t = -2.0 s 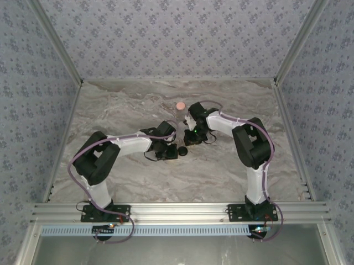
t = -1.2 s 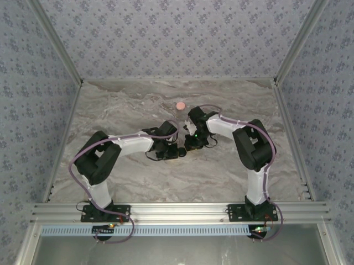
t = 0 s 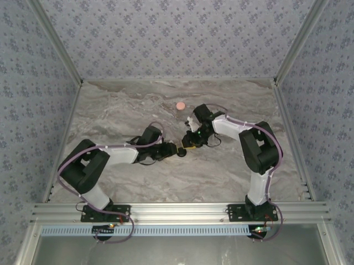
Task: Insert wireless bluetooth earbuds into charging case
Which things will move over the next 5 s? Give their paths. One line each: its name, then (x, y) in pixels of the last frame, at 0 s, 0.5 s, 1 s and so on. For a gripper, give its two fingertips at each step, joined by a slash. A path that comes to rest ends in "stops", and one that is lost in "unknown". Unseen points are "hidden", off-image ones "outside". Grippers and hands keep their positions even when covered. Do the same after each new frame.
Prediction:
robot's left gripper: (171, 153)/(177, 151) (173, 154)/(179, 151) (177, 152)/(182, 150) (179, 152)/(182, 150) (178, 152)/(182, 150) (179, 151)/(182, 149) (179, 152)/(182, 150) (179, 152)/(183, 150) (180, 151)/(182, 150) (179, 150)/(182, 149) (180, 148)/(184, 146)

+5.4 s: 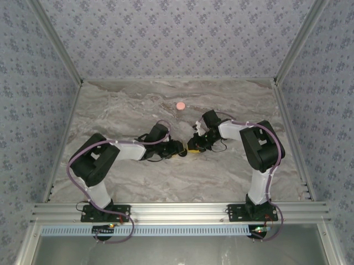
black round charging case: (183, 152) (183, 151) (181, 141) (184, 120) (184, 124) (184, 125) (183, 120) (182, 114) (178, 107) stops
robot's left gripper: (180, 151)/(184, 149) (181, 151)/(183, 149) (179, 140)/(181, 139) (181, 118)/(182, 118) (181, 122)/(182, 122) (182, 123)/(183, 123) (181, 123)/(183, 124) (172, 111)/(178, 113) (173, 109)/(179, 111) (176, 108)/(179, 109) (177, 109)/(179, 109)
robot's right gripper: (190, 147)/(192, 148) (190, 147)/(193, 148) (198, 134)/(203, 135) (197, 118)/(201, 117) (190, 117)/(194, 115) (186, 122)/(190, 120) (186, 120)/(188, 119) (187, 106)/(188, 106) (183, 99)/(185, 99) stops

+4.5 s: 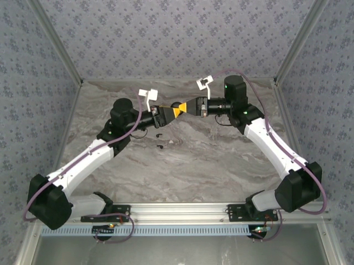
black round charging case: (177, 109) (178, 109) (180, 113) (183, 118) (184, 121) (185, 123) (185, 125) (185, 124) (183, 122) (168, 122) (155, 126)
robot's left gripper: (176, 108)/(179, 109) (177, 109)/(179, 109) (179, 112)/(180, 112) (182, 117)/(183, 119) (184, 121)/(185, 124) (184, 122)/(185, 125) (185, 126)/(185, 129) (184, 124)/(185, 127) (182, 122)/(183, 125) (167, 121)/(169, 124) (154, 127)/(156, 129)
robot's right gripper: (182, 101)/(183, 101) (182, 101)/(184, 101) (184, 105)/(188, 104) (190, 111)/(197, 108) (189, 118)/(196, 113) (189, 118)/(197, 113) (192, 115)/(201, 111) (195, 112)/(205, 108) (199, 111)/(209, 108) (192, 121)/(201, 119) (170, 133)/(177, 131)

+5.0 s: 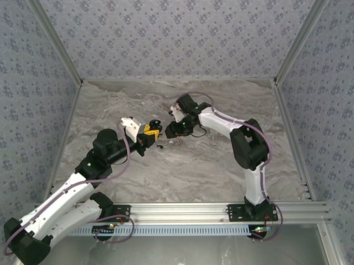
black wireless earbud: (160, 146) (160, 146) hidden hidden hidden hidden hidden hidden hidden (193, 155) (194, 155)
robot's right gripper: (170, 133)/(177, 131) (162, 142)/(168, 139) (160, 143)/(167, 140) (162, 143)/(166, 141) (172, 143)/(174, 141) (191, 150)/(194, 148) (195, 148)/(201, 145) (191, 152)/(193, 150) (195, 153)/(196, 152) (200, 149)/(201, 148) (195, 146)/(201, 143)

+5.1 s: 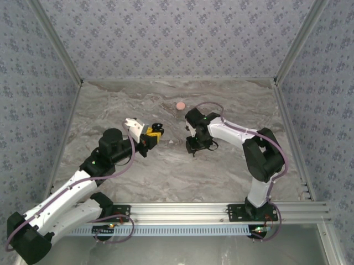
black round charging case: (158, 130) (158, 130) (158, 130) (158, 130) (158, 130) (160, 131) (164, 134) (166, 135) (169, 134) stops
black wireless earbud: (194, 155) (194, 155) (194, 155) (194, 155) (194, 155) (193, 151) (193, 142) (188, 135) (181, 130) (176, 128) (173, 130)
robot's left gripper: (156, 130)/(158, 132) (156, 130)/(158, 132) (156, 130)/(158, 132) (156, 130)/(158, 132) (156, 130)/(158, 132) (158, 130)/(160, 132) (163, 134)/(166, 136) (167, 135)/(169, 136) (169, 134)/(171, 136) stops
robot's right gripper: (194, 146)/(201, 144) (192, 146)/(200, 146) (193, 147)/(199, 146) (193, 147)/(199, 146) (195, 147)/(198, 146) (194, 145)/(197, 144) (195, 134)/(198, 133) (192, 121)/(195, 121) (184, 114)/(187, 114) (176, 116)/(179, 115) (173, 117)/(176, 116)

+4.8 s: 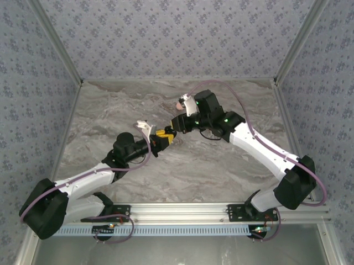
black round charging case: (170, 132) (170, 131) (169, 130) (169, 130) (169, 130) (168, 130) (166, 129) (164, 129) (159, 131) (157, 131) (155, 131)
black wireless earbud: (173, 130) hidden hidden hidden hidden hidden hidden (165, 129) (161, 131) (159, 131) (157, 131)
robot's left gripper: (170, 132)/(172, 134) (169, 131)/(171, 133) (168, 130)/(170, 132) (168, 130)/(170, 132) (168, 130)/(170, 131) (167, 129)/(169, 130) (167, 129)/(169, 130) (163, 129)/(165, 131) (158, 132)/(160, 133) (155, 131)/(158, 133) (154, 132)/(157, 133)
robot's right gripper: (174, 117)/(177, 116) (173, 117)/(176, 116) (172, 116)/(175, 115) (172, 116)/(175, 115) (171, 117)/(174, 116) (170, 118)/(174, 117) (168, 119)/(176, 116) (175, 115)/(183, 112) (183, 113)/(191, 112) (170, 121)/(177, 119) (160, 126)/(165, 124)

